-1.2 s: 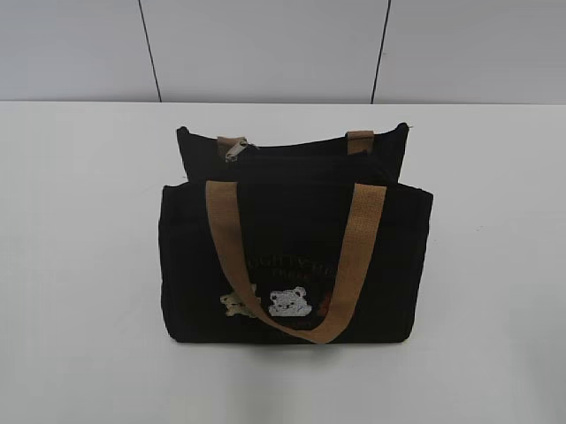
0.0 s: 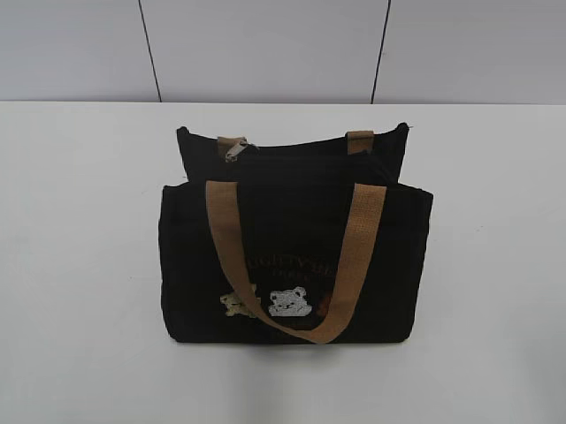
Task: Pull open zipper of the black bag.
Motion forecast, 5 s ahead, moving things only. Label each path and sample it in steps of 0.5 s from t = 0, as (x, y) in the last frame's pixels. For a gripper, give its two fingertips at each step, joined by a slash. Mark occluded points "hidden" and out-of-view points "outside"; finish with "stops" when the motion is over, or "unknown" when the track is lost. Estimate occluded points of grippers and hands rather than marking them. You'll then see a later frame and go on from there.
robot's left gripper: outside outside outside (34, 70)/(58, 99) (126, 83)/(135, 119) (164, 89)/(165, 124) (193, 128)/(192, 162) (194, 147)/(194, 154) stops
robot's right gripper: outside outside outside outside (459, 5)/outside outside (252, 40)/(262, 26) (241, 80)/(246, 61) (236, 136)/(236, 117) (239, 151)/(241, 142) (246, 142)/(246, 142)

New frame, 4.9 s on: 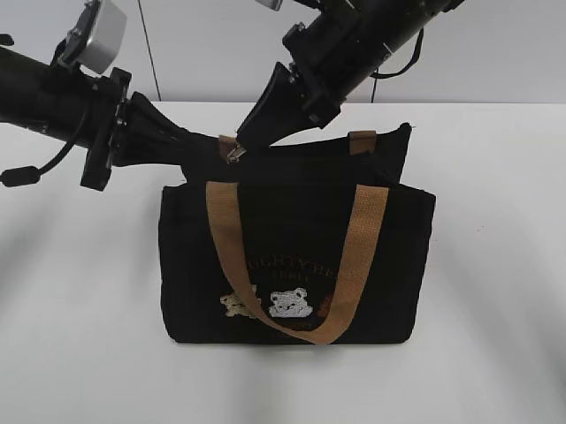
black tote bag with brown straps: (295, 242) (296, 242) (299, 240) (303, 234) stops
silver zipper pull: (239, 152) (256, 152) (307, 148) (369, 130) (415, 108) hidden hidden hidden hidden hidden hidden
robot's left gripper: (194, 149)/(194, 153) (194, 150)/(194, 154) (193, 153)/(193, 157) (193, 153)/(193, 157) (193, 154)/(193, 158) (180, 104)/(187, 136) (12, 31)/(54, 41) outside outside stops
robot's right gripper: (245, 142)/(245, 142) (266, 143)/(266, 143) (318, 142)/(318, 142) (377, 114)/(377, 114) (417, 100)/(417, 100) (407, 87)/(416, 65) outside outside outside outside outside

